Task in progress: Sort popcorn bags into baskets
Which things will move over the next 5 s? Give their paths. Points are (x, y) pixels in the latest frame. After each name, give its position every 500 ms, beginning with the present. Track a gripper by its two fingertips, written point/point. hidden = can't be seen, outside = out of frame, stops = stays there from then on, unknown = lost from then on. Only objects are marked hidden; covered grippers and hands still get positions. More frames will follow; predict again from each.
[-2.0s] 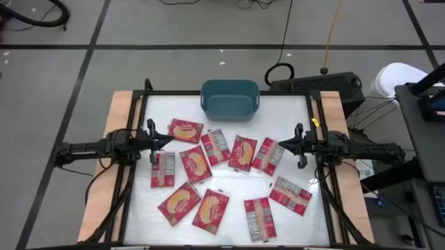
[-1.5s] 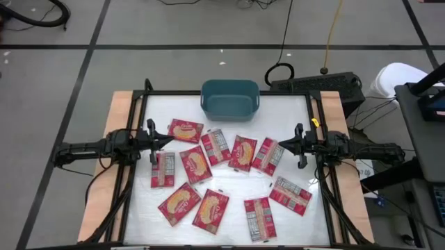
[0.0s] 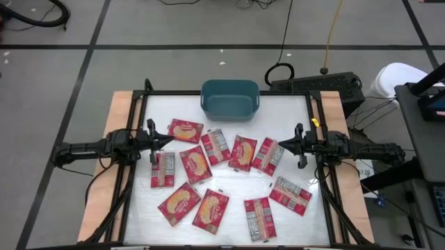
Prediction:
robot's left gripper: (174, 138)/(175, 139) (174, 138)/(175, 139) (174, 138)/(175, 139) (174, 138)/(175, 139) (174, 137)/(174, 139) (174, 137)/(174, 139) (174, 137)/(174, 139) (174, 137)/(175, 139) (171, 133)/(171, 135) (189, 137)/(189, 140) (220, 143)/(219, 155)
robot's right gripper: (279, 144)/(279, 144) (279, 144)/(279, 144) (279, 144)/(279, 144) (280, 140)/(280, 140) (271, 139)/(271, 138) (267, 156)/(269, 151) (272, 173)/(273, 164) (266, 178)/(267, 167) (266, 171)/(266, 171) (261, 170)/(261, 170) (265, 171)/(265, 171)

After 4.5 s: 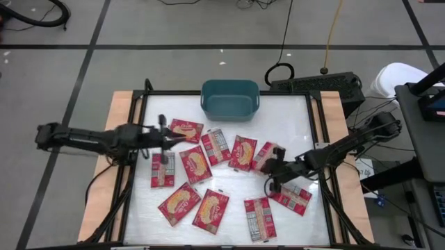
red popcorn bag: (267, 160) (266, 160) (266, 160) (266, 160) (265, 163) (264, 166) (265, 169) (262, 172) (258, 175) (254, 177) (254, 177)
robot's left gripper: (189, 137)/(189, 140) (220, 143)/(219, 155) (245, 154)/(244, 160) (250, 162)/(249, 165) (248, 161)/(248, 164) (250, 179)/(248, 184) (253, 168)/(250, 181) (251, 168)/(250, 175) (246, 173)/(244, 180) (241, 173)/(239, 177) (240, 171)/(238, 175)
robot's right gripper: (261, 170)/(261, 170) (265, 171)/(265, 171) (274, 171)/(274, 165) (270, 174)/(267, 167) (261, 172)/(261, 172) (260, 177)/(260, 177) (266, 174)/(266, 174) (286, 160)/(286, 160) (271, 177)/(272, 176) (271, 180)/(271, 178) (268, 180)/(264, 171)

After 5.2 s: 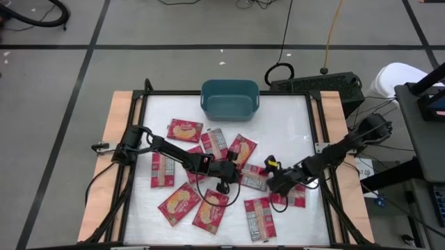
red popcorn bag: (254, 177) (250, 176) (243, 181) (234, 173) (225, 162) (216, 150) (210, 150) (205, 153) (201, 143) (202, 148) (204, 152)
robot's left gripper: (239, 171)/(238, 175) (239, 169)/(238, 173) (232, 164)/(231, 169) (219, 158)/(219, 162) (203, 151)/(203, 155) (207, 148)/(207, 160) (210, 154)/(208, 167) (208, 159)/(208, 160) (200, 143)/(200, 144) (200, 151)/(200, 152) (200, 152)/(201, 155)
robot's right gripper: (262, 180)/(258, 172) (257, 178)/(256, 176) (253, 183)/(253, 182) (252, 172)/(252, 171) (247, 149)/(248, 148) (228, 150)/(229, 149) (217, 156)/(217, 155) (216, 154)/(216, 152) (223, 149)/(228, 141) (203, 150)/(207, 139) (205, 148)/(206, 145)

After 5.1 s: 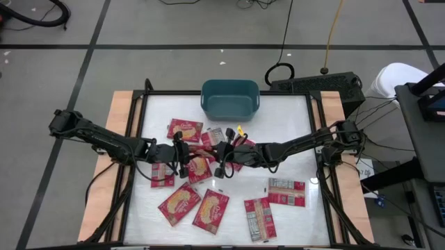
red popcorn bag: (204, 152) (214, 140) (224, 127) (234, 115) (230, 112) (228, 114) (226, 116) (224, 106) (227, 92) (230, 92) (229, 98)
robot's left gripper: (200, 152)/(201, 155) (198, 150)/(200, 158) (203, 143)/(205, 151) (205, 111)/(209, 121) (206, 111)/(207, 122) (209, 116)/(209, 126) (216, 121)/(216, 127) (210, 110)/(210, 112) (215, 86)/(215, 87) (219, 89)/(220, 91) (219, 97)/(219, 99)
robot's right gripper: (205, 147)/(205, 147) (215, 147)/(216, 146) (239, 132)/(239, 131) (244, 114)/(244, 113) (242, 109)/(242, 109) (240, 111)/(240, 110) (238, 116)/(238, 116) (239, 116)/(241, 111) (243, 139)/(245, 133) (253, 160)/(253, 152) (255, 159)/(256, 152)

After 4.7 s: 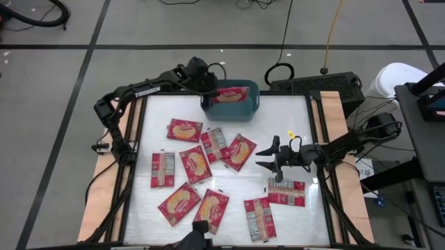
red popcorn bag: (229, 94) (229, 100) (226, 99) (225, 96) (224, 96) (225, 102) (225, 106) stops
red popcorn bag: (239, 152) (239, 152) (239, 152) (239, 152) (239, 152) (239, 152) (239, 152) (239, 152) (238, 153) (236, 157) (236, 164)
robot's left gripper: (218, 94)/(219, 95) (219, 99)/(220, 100) (217, 95)/(218, 97) (217, 93)/(217, 95) (218, 96)/(218, 97) (215, 92)/(216, 97) (216, 95)/(218, 99) (220, 124)/(220, 126) (219, 144)/(219, 147) (218, 150)/(218, 153) (218, 150)/(218, 153)
robot's right gripper: (255, 161)/(255, 154) (255, 159)/(256, 152) (255, 157)/(256, 150) (255, 157)/(256, 150) (255, 157)/(256, 150) (255, 157)/(256, 150) (255, 155)/(257, 149) (247, 157)/(250, 150) (245, 145)/(250, 140) (246, 156)/(250, 152) (246, 158)/(250, 153)

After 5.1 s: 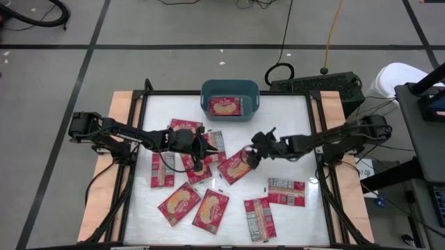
red popcorn bag: (236, 166) (237, 167) (236, 167) (233, 170) (233, 166) (233, 162) (229, 153) (223, 146) (219, 142) (218, 144) (216, 140)
robot's left gripper: (218, 150)/(218, 153) (218, 151)/(217, 154) (217, 151)/(217, 154) (216, 150)/(217, 153) (217, 150)/(218, 158) (222, 157)/(223, 167) (220, 156)/(220, 157) (210, 147)/(210, 148) (208, 141)/(208, 142) (208, 141)/(207, 142) (205, 132)/(207, 138)
robot's right gripper: (245, 151)/(249, 146) (242, 154)/(246, 147) (241, 154)/(243, 151) (237, 154)/(237, 154) (238, 148)/(238, 148) (238, 146)/(238, 146) (237, 145)/(237, 144) (240, 145)/(242, 139) (228, 138)/(231, 127) (224, 141)/(225, 135) (225, 135)/(225, 133)

